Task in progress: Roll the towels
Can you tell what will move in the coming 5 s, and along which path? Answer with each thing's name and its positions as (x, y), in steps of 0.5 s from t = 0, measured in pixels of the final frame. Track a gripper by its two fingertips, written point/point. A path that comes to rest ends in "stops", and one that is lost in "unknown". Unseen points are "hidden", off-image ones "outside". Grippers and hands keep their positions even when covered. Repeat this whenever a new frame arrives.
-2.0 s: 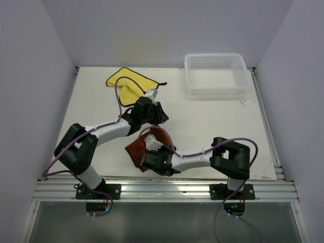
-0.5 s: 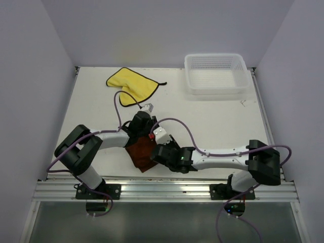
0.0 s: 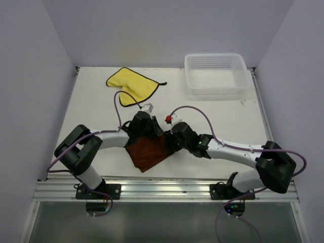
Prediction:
brown towel: (151, 150) (151, 150) (151, 150) (151, 149) (153, 148) (156, 147) (158, 147) (158, 148) (157, 148) stops
robot's left gripper: (160, 132)/(163, 132) (159, 132)/(162, 132) (159, 126)/(164, 126) (145, 128)/(148, 128) (150, 146)/(150, 146) (153, 147)/(153, 147) (154, 148)/(154, 148) (155, 148)/(155, 148) (159, 136)/(159, 136) (150, 126)/(151, 126) (150, 124)/(151, 124)
robot's right gripper: (165, 145)/(173, 141) (165, 142)/(173, 139) (166, 145)/(168, 144) (166, 144)/(168, 143) (167, 142)/(169, 141) (168, 140)/(170, 140) (171, 139)/(173, 139) stops

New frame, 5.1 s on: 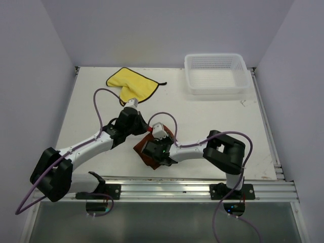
brown towel: (156, 147) (157, 144) (154, 147) (147, 152) stops
robot's left gripper: (149, 127)/(149, 126) (144, 134)/(144, 134) (141, 118)/(141, 118) (139, 110)/(139, 110) (151, 123)/(151, 123) (151, 136)/(151, 136) (154, 135)/(154, 135) (154, 134)/(154, 134) stops
robot's right gripper: (171, 140)/(173, 139) (172, 140)/(174, 139) (162, 151)/(163, 150) (159, 152)/(160, 150) (157, 149)/(158, 147) (158, 147)/(159, 146) (160, 147)/(162, 145) (162, 150)/(167, 146) (165, 137)/(171, 135) (159, 145)/(165, 144) (160, 145)/(167, 143)

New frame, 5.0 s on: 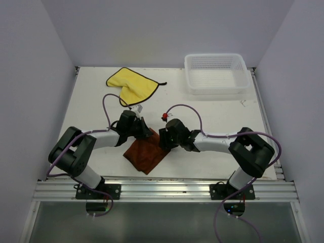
brown towel: (147, 151) (150, 150) (156, 145) (156, 143) (155, 145) (154, 147) stops
robot's left gripper: (152, 133)/(152, 133) (149, 126)/(149, 126) (151, 117)/(151, 117) (152, 118)/(152, 118) (155, 118)/(155, 118) (159, 132)/(159, 132) stops
robot's right gripper: (160, 145)/(167, 143) (165, 144)/(166, 144) (171, 140)/(171, 140) (169, 140)/(169, 140) (165, 145)/(165, 145) (163, 147)/(163, 147) (163, 147)/(163, 147) (162, 148)/(163, 147) (165, 148)/(168, 144) (169, 144)/(175, 141) (168, 145)/(173, 143)

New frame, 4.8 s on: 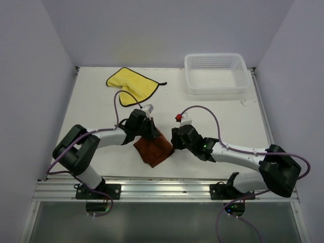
brown towel: (154, 147) (151, 147) (150, 147) (156, 148) (160, 147) (161, 147) (158, 148) (157, 150) stops
robot's left gripper: (159, 135)/(159, 135) (158, 135)/(158, 135) (157, 135)/(157, 135) (158, 131)/(158, 131) (160, 123)/(160, 123) (160, 123)/(160, 123) (157, 131)/(157, 131) (160, 134)/(160, 134) (158, 137)/(158, 137) stops
robot's right gripper: (171, 141)/(177, 139) (164, 148)/(169, 147) (165, 149)/(165, 149) (173, 144)/(173, 144) (172, 142)/(172, 142) (171, 147)/(171, 147) (165, 150)/(165, 150) (163, 152)/(163, 152) (162, 151)/(164, 149) (172, 143)/(180, 139) (165, 147)/(175, 145)

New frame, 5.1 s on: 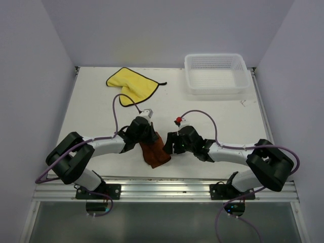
brown towel: (155, 150) (154, 150) (154, 150) (155, 150) (158, 149) (163, 145) (163, 142) (163, 144) stops
robot's left gripper: (158, 137)/(158, 137) (158, 138)/(158, 138) (158, 138)/(158, 138) (158, 138)/(158, 138) (160, 129)/(160, 129) (161, 122)/(162, 122) (159, 125)/(159, 125) (158, 132)/(158, 132) (159, 134)/(159, 134) stops
robot's right gripper: (163, 149)/(172, 147) (163, 148)/(171, 146) (162, 151)/(170, 150) (161, 154)/(162, 154) (168, 146)/(169, 146) (171, 145)/(171, 145) (167, 147)/(167, 147) (166, 148)/(166, 148) (167, 150)/(168, 148) (164, 147)/(170, 142) (167, 143)/(177, 137)

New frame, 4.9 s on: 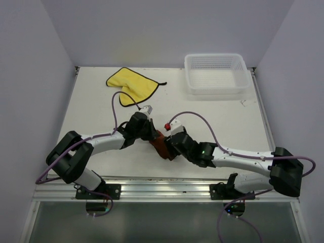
brown towel: (164, 145) (164, 145) (164, 145) (163, 147) (159, 148) (166, 107) (173, 64) (190, 65) (204, 70) (203, 76) (203, 76)
robot's left gripper: (159, 135)/(159, 135) (159, 135)/(159, 135) (158, 136)/(158, 136) (157, 137)/(157, 137) (153, 135)/(153, 135) (131, 102)/(131, 102) (122, 106)/(122, 106) (122, 109)/(122, 109) (125, 112)/(125, 112) stops
robot's right gripper: (167, 146)/(177, 140) (162, 147)/(172, 141) (161, 151)/(170, 145) (160, 154)/(166, 148) (161, 153)/(166, 149) (167, 140)/(172, 137) (172, 69)/(177, 68) (191, 64)/(196, 65) (200, 73)/(204, 75) (201, 80)/(204, 82) (200, 82)/(208, 85)

